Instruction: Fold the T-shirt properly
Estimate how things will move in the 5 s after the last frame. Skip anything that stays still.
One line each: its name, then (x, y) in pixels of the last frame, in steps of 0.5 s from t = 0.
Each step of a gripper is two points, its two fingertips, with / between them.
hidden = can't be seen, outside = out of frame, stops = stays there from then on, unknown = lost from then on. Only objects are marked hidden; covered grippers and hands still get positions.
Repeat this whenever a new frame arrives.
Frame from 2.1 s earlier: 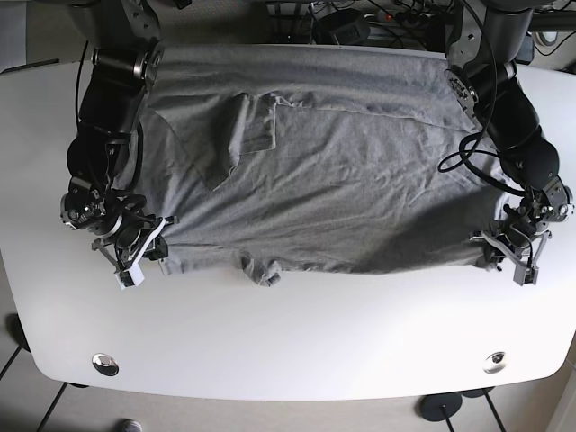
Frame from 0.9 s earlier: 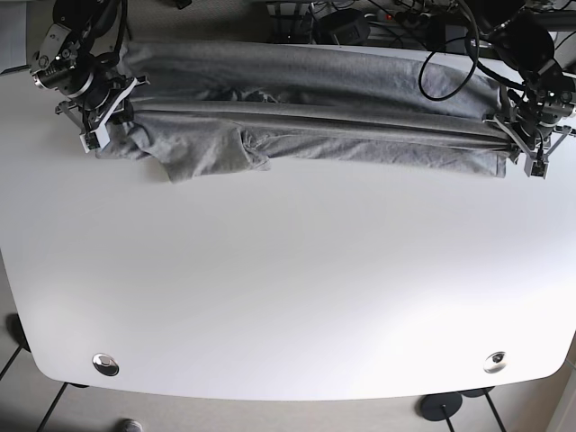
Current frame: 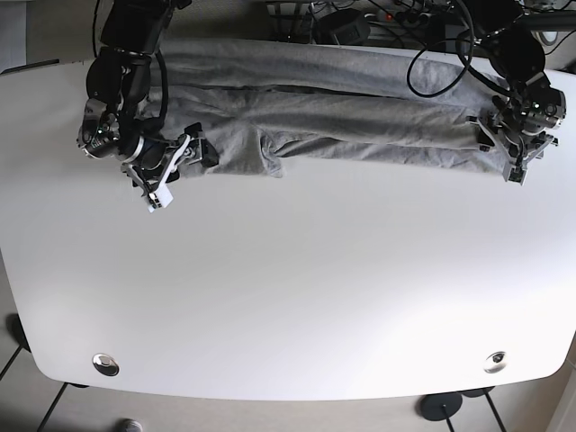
grey T-shirt with black lettering: (304, 108) (313, 111) (310, 109) (309, 108) (310, 116) (310, 136) (310, 156) (311, 163) (301, 165) (278, 171) (268, 173)
robot's left gripper: (511, 161)/(487, 155) (505, 160)/(482, 156) (505, 160)/(482, 156) (513, 160)/(489, 154) (514, 157)/(490, 152) (512, 176)/(489, 173) (540, 155)/(510, 157) (519, 145)/(494, 149) (499, 168)/(495, 167) (372, 185)/(368, 183) (336, 190)/(326, 185)
robot's right gripper: (214, 164)/(178, 175) (186, 172)/(183, 173) (161, 99)/(151, 101) (185, 108)/(165, 115) (198, 126)/(193, 128) (181, 166)/(176, 168) (182, 167)/(177, 168) (182, 167)/(177, 168) (184, 168)/(179, 169) (189, 168)/(184, 169) (190, 169)/(185, 170)

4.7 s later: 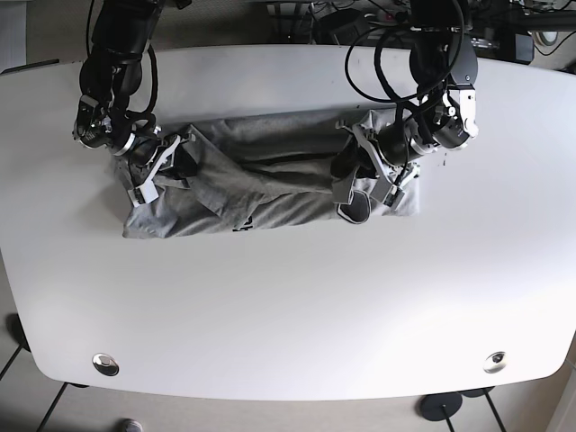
grey T-shirt with black lettering: (268, 173) (268, 173) (268, 172) (268, 172) (268, 171) (277, 171) (286, 172) (317, 175) (325, 174) (327, 172) (329, 171)
robot's left gripper: (344, 182)/(340, 180) (326, 189)/(312, 180) (294, 207)/(280, 195) (383, 176)/(378, 173) (386, 174)/(381, 172) (385, 174)/(380, 172) (371, 178)/(367, 176) (371, 178)/(367, 176) (371, 178)/(367, 176) (433, 201)/(427, 200) (515, 184)/(510, 184)
robot's right gripper: (190, 169)/(185, 170) (190, 169)/(185, 170) (191, 170)/(185, 171) (120, 201)/(91, 196) (156, 185)/(134, 177) (149, 177)/(146, 176) (188, 190)/(184, 191) (311, 196)/(307, 199) (372, 200)/(369, 202) (370, 203)/(342, 213) (355, 200)/(324, 216)

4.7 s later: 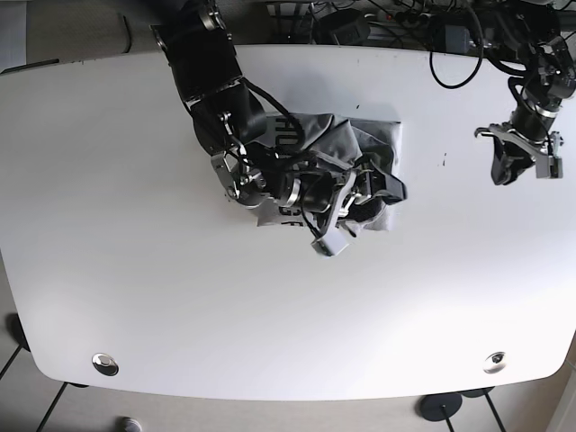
grey T-shirt with black lettering: (328, 171) (330, 171) (333, 171) (335, 171) (339, 192) (349, 208) (381, 206) (414, 204) (485, 183) (561, 153) (563, 153)
robot's left gripper: (508, 188)/(503, 188) (501, 181)/(495, 181) (501, 180)/(496, 180) (401, 160)/(396, 157) (406, 157)/(402, 155) (412, 251)/(407, 249) (413, 272)/(393, 261) (354, 220)/(323, 210) (504, 185)/(479, 176) outside/(567, 161) (458, 215)/(434, 201)
robot's right gripper: (398, 201)/(369, 215) (323, 178)/(293, 188) (428, 146)/(401, 165) (291, 228)/(287, 229) (270, 219)/(265, 220) (278, 171)/(275, 172) (315, 161)/(311, 163) (270, 186)/(266, 188) (269, 203)/(265, 205) (274, 195)/(269, 198) (223, 179)/(218, 181)

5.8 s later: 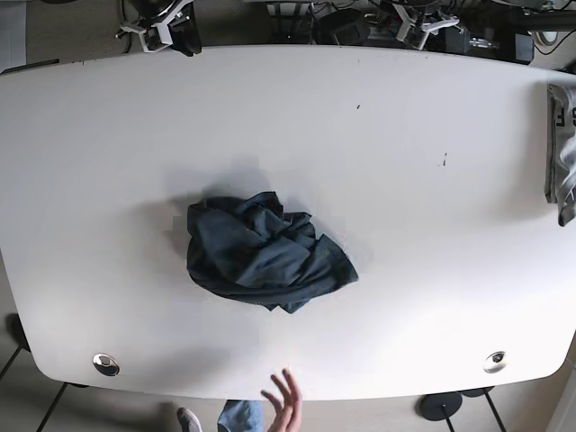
grey T-shirt with black lettering: (563, 153) (563, 153) (563, 153) (563, 153) (563, 153) (563, 153) (563, 153) (563, 153) (563, 153) (563, 153) (557, 262)
dark blue T-shirt: (263, 253) (264, 253) (264, 253) (264, 255) (266, 266) (269, 276) (271, 270) (270, 255) (270, 253) (269, 250) (288, 251)
robot's left gripper: (398, 39)/(384, 32) (433, 122)/(401, 115) (431, 146)/(400, 138) stops
robot's right gripper: (195, 54)/(190, 56) (218, 125)/(205, 131) (236, 208)/(206, 223) (271, 191)/(247, 212) (278, 195)/(255, 216) (271, 219)/(258, 229) (277, 202)/(276, 203) (300, 198)/(280, 216) (280, 184)/(243, 214) (271, 184)/(236, 213) (272, 195)/(269, 197)

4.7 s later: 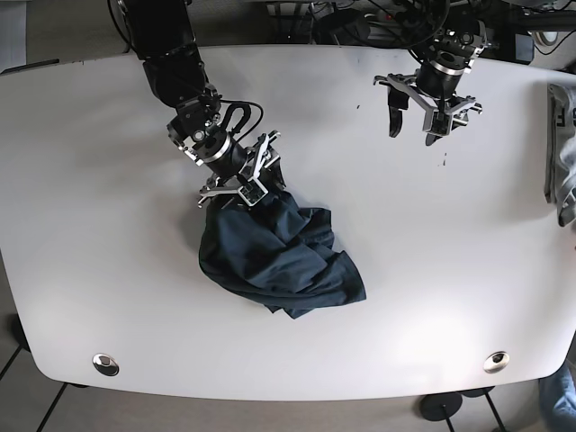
grey T-shirt with black lettering: (563, 153) (553, 335) hidden hidden hidden hidden hidden hidden hidden hidden hidden
dark blue T-shirt: (275, 255) (297, 249) (289, 316) (291, 348) (294, 339) (286, 340) (287, 339) (289, 344) (299, 346) (299, 343) (300, 318)
robot's left gripper: (430, 142)/(399, 134) (446, 148)/(414, 141) (447, 147)/(415, 140) (459, 222)/(424, 217) (396, 224)/(363, 212) (341, 218)/(312, 208) (312, 247)/(283, 238) (298, 256)/(269, 246) (283, 276)/(254, 269) (292, 275)/(290, 275) (407, 308)/(406, 308)
robot's right gripper: (275, 189)/(249, 209) (280, 250)/(276, 253) outside outside outside outside outside outside outside outside outside

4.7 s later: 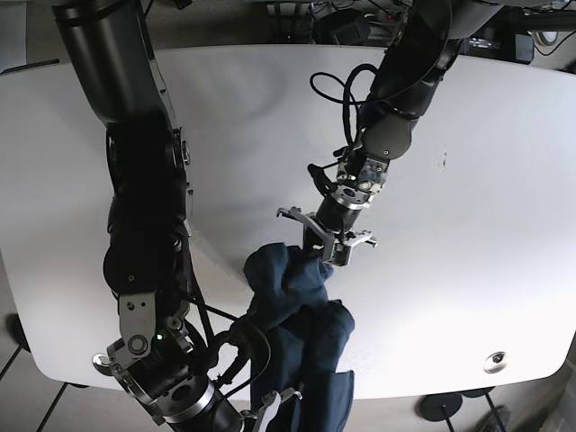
dark blue T-shirt: (299, 342) (301, 302) (304, 261) (306, 220) (312, 202) (318, 184) (320, 180) (322, 178) (321, 188) (298, 264) (328, 371)
robot's left gripper: (311, 278)/(310, 278) (479, 366)/(478, 366) (475, 282)/(474, 282) (478, 186)/(477, 186) (480, 155)/(479, 155) (491, 156)/(490, 156) (491, 156)/(489, 156) (490, 156)/(489, 157) (488, 164)/(487, 164) (511, 262)/(509, 262) outside
robot's right gripper: outside outside (178, 320)/(176, 320) (164, 189)/(161, 189) (172, 147)/(150, 147) (228, 236)/(182, 252) (257, 262)/(220, 277) (281, 241)/(259, 253) (253, 228)/(250, 230) (144, 375)/(141, 375) outside

